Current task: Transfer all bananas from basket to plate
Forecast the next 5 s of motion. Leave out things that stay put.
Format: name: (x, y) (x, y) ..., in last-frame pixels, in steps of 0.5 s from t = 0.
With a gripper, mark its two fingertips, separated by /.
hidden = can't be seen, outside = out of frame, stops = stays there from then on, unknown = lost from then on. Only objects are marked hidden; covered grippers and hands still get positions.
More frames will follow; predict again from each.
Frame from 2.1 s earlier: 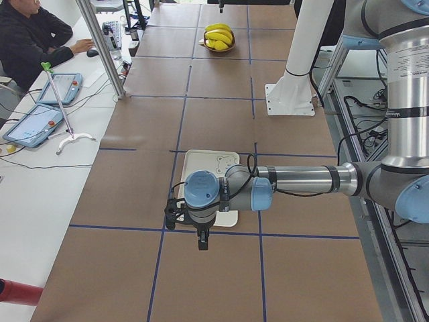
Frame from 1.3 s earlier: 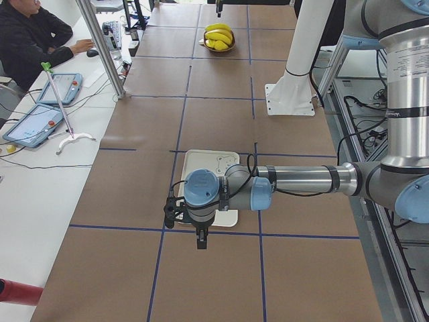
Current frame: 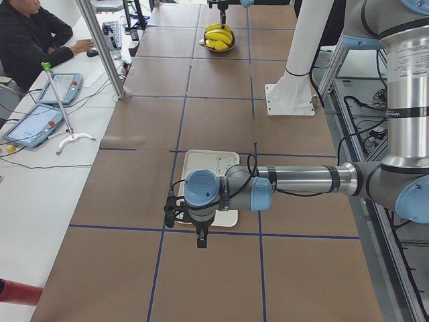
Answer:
bright yellow banana: (218, 28) (217, 23) (216, 19) (212, 14) (206, 10) (204, 25) (211, 41) (220, 56) (224, 61) (227, 62) (228, 61)
robot's left gripper: (203, 241)/(203, 215) (203, 241)/(203, 215) (202, 240)/(203, 214) (202, 237)/(203, 212) (200, 232)/(202, 207) (188, 196)/(190, 174) (187, 142)/(186, 123) (198, 97)/(192, 79) (214, 74)/(208, 57) (221, 70)/(216, 53) (222, 66)/(217, 50)
robot's right gripper: (223, 29)/(222, 24) (223, 30)/(222, 26) (219, 23)/(219, 21) (219, 10)/(218, 8) (209, 7)/(208, 5) (209, 26)/(209, 25) (214, 45)/(214, 44) (222, 57)/(222, 57) (226, 61)/(226, 61) (227, 61)/(227, 61) (230, 62)/(229, 63)

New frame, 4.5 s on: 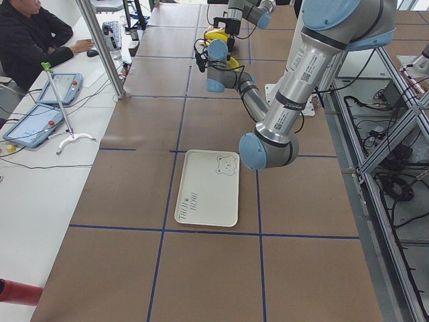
bright yellow banana: (227, 62) (228, 62) (229, 61) (230, 61) (219, 83) (207, 107) (200, 149) (199, 183) (202, 198) (205, 205) (206, 209)
robot's left gripper: (220, 70)/(215, 53) (222, 66)/(217, 50) (221, 64)/(218, 55) (221, 63)/(219, 56) (214, 70)/(212, 64) (200, 103)/(198, 98) (194, 155)/(192, 149) (191, 190)/(190, 183) (197, 203)/(195, 196) (199, 206)/(196, 192) (196, 192)/(193, 174)
robot's right gripper: (227, 61)/(227, 61) (230, 62)/(229, 63) (230, 62)/(229, 62) (230, 60)/(229, 61) (231, 55)/(230, 57) (225, 49)/(225, 51) (219, 46)/(219, 46) (217, 44)/(218, 44) (216, 43)/(217, 43) (214, 41)/(215, 40) (211, 33)/(212, 30)

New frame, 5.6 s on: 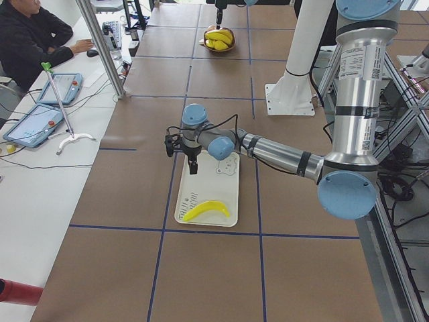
robot's left gripper: (192, 174)/(190, 156) (191, 170)/(189, 153) (191, 168)/(189, 151) (192, 165)/(190, 148) (192, 165)/(190, 148) (193, 164)/(190, 147) (193, 165)/(190, 148) (193, 165)/(190, 148) (193, 164)/(190, 147) (194, 154)/(191, 137) (201, 105)/(197, 89)
robot's right gripper: (217, 30)/(217, 24) (218, 35)/(219, 28) (221, 38)/(221, 32) (221, 39)/(222, 34) (222, 40)/(222, 35) (221, 41)/(222, 35) (221, 41)/(222, 36) (221, 40)/(221, 36) (218, 31)/(219, 28) (219, 25)/(219, 23) (218, 35)/(218, 36)

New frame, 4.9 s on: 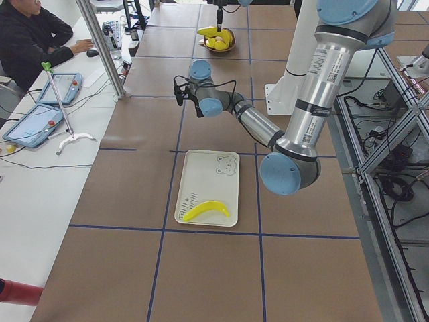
yellow banana: (214, 33) (221, 51) (224, 57) (227, 61) (229, 63) (230, 64) (226, 78) (214, 111) (208, 140) (209, 163) (211, 187)
robot's left gripper: (198, 116)/(194, 100) (207, 81)/(201, 64) (213, 71)/(208, 54) (221, 70)/(216, 54) (225, 70)/(221, 55) (224, 67)/(222, 60) (220, 71)/(218, 64) (204, 101)/(202, 95) (201, 154)/(199, 148) (203, 183)/(201, 177) (204, 190)/(202, 182)
robot's right gripper: (219, 32)/(218, 32) (224, 50)/(224, 52) (232, 61)/(232, 63) (233, 62)/(233, 64) (233, 62)/(233, 64) (235, 63)/(234, 65) (238, 57)/(236, 62) (233, 51)/(231, 55) (222, 47)/(223, 48) (218, 45)/(219, 44) (217, 43)/(218, 42)

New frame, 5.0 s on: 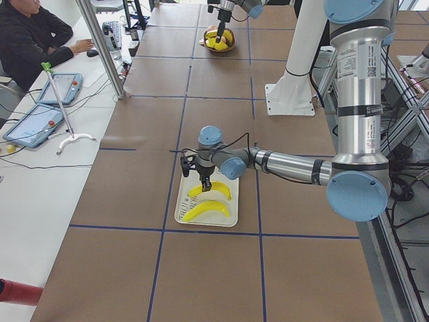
darker yellow banana: (220, 34) (220, 34) (220, 34) (220, 34) (220, 34) (220, 34) (220, 33) (220, 31) (218, 28) (216, 35) (214, 42)
robot's left gripper: (204, 190)/(202, 182) (204, 181)/(202, 165) (205, 145)/(202, 130) (212, 126)/(208, 112) (215, 124)/(211, 110) (215, 123)/(210, 109) (215, 123)/(210, 109) (214, 123)/(210, 110) (214, 122)/(210, 108) (213, 109)/(209, 95) (213, 90)/(208, 74)
robot's right gripper: (217, 43)/(218, 42) (218, 39)/(218, 36) (221, 34)/(222, 30) (223, 32)/(223, 26) (222, 33)/(223, 28) (222, 34)/(223, 29) (223, 35)/(223, 31) (222, 34)/(223, 32) (220, 24)/(221, 22) (214, 23)/(214, 22) (214, 39)/(214, 40)

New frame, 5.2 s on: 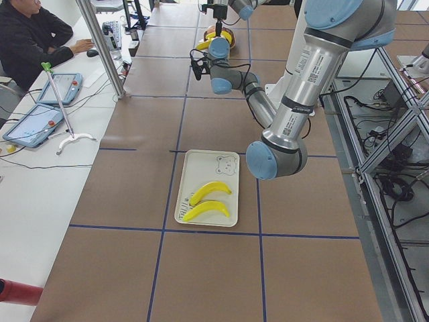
darker yellow banana: (213, 44) (222, 53) (228, 59) (228, 60) (229, 60) (225, 70) (209, 107) (210, 136) (213, 165) (213, 171) (212, 175)
robot's left gripper: (213, 85)/(208, 69) (213, 72)/(208, 55) (218, 68)/(212, 51) (221, 66)/(215, 50) (220, 62)/(218, 56) (217, 68)/(215, 62) (201, 107)/(199, 102) (203, 154)/(201, 149) (206, 171)/(203, 166) (204, 178)/(201, 169) (209, 158)/(203, 143)
robot's right gripper: (217, 45)/(217, 45) (227, 56)/(226, 56) (230, 57)/(229, 59) (230, 58)/(230, 59) (230, 57)/(230, 59) (231, 51)/(230, 54) (227, 46)/(227, 48) (222, 43)/(223, 45) (219, 41)/(220, 43) (216, 37)/(217, 38) (219, 33)/(220, 31)

